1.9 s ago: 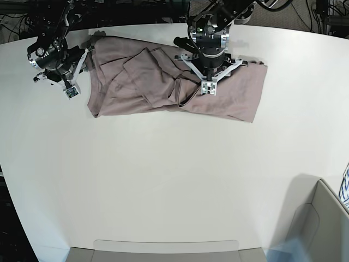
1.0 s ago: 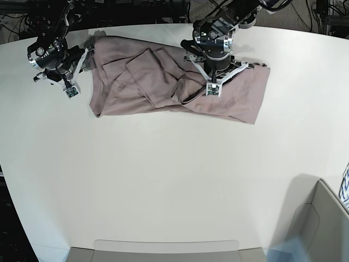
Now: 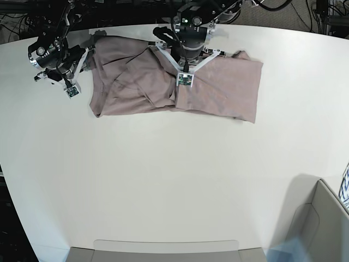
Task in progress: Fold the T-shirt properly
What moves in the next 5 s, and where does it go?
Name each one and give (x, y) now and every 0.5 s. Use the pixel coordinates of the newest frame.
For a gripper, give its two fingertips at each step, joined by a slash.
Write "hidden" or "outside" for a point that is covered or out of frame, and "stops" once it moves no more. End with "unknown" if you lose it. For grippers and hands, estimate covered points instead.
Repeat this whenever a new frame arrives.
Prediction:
mauve T-shirt: (171, 81) (171, 81) (171, 81) (171, 81) (171, 81) (178, 81) (141, 92) (148, 97) (167, 93) (170, 92) (170, 92)
robot's left gripper: (182, 63)/(181, 62) (190, 64)/(179, 62) (184, 77)/(167, 73) (193, 77)/(177, 72) (198, 73)/(182, 69) (198, 73)/(183, 69) (198, 73)/(183, 69) (225, 68)/(210, 65) (256, 71)/(241, 71) (257, 67)/(243, 67) (258, 66)/(244, 66)
robot's right gripper: (79, 71)/(69, 75) (79, 71)/(69, 75) (84, 82)/(73, 86) (74, 87)/(65, 87) (109, 83)/(100, 85) (130, 82)/(126, 83) (85, 105)/(83, 105) (116, 122)/(114, 122) (166, 111)/(164, 111) (198, 92)/(179, 94) (239, 85)/(219, 94)

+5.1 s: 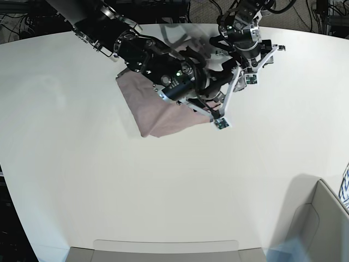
mauve T-shirt: (170, 92) (170, 92) (170, 92) (171, 92) (177, 95) (189, 100) (227, 113) (265, 125) stops
robot's left gripper: (258, 66)/(243, 66) (233, 86)/(233, 86) (171, 72)/(171, 72) (178, 61)/(178, 61) (231, 120)/(231, 120) (194, 104)/(194, 104) (182, 84)/(182, 84) (259, 111)/(259, 111) (267, 148)/(267, 148) (267, 93)/(267, 93) (272, 48)/(271, 48)
robot's right gripper: (236, 86)/(215, 95) (146, 120)/(146, 120) (124, 125)/(124, 125) (131, 105)/(131, 105) (160, 74)/(160, 74) (95, 107)/(94, 107) (94, 90)/(94, 90) (95, 89)/(95, 89) (94, 100)/(94, 100) (100, 58)/(100, 58) (119, 16)/(119, 16)

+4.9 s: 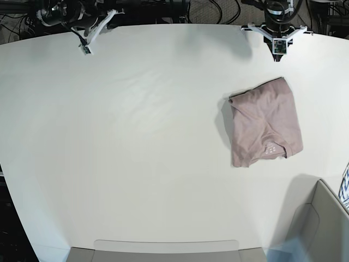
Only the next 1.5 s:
robot's left gripper: (272, 54)/(272, 54) (270, 27)/(270, 27) outside outside
robot's right gripper: (118, 23)/(117, 23) outside outside outside

